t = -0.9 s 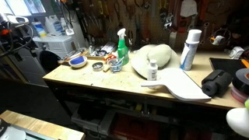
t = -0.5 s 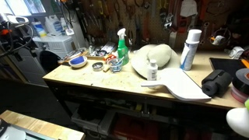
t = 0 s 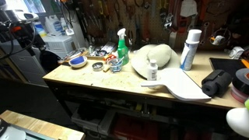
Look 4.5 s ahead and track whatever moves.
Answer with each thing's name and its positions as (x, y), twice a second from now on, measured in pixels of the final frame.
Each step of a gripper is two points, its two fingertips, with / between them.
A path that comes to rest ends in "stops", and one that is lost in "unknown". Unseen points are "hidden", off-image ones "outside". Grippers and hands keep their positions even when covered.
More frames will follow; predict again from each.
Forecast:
small blue bowl: (77, 61) (77, 61) (77, 61) (77, 61) (77, 61) (77, 60) (75, 58) (71, 59) (73, 70) (77, 69)
gripper: (45, 54)/(35, 56) (57, 48)/(49, 48) (61, 50)/(57, 49) (71, 56)/(71, 54) (75, 61)/(76, 59) (77, 62)/(77, 62) (76, 57)/(76, 57) (69, 60)/(69, 60) (69, 75)/(69, 74) (73, 72)/(73, 72)

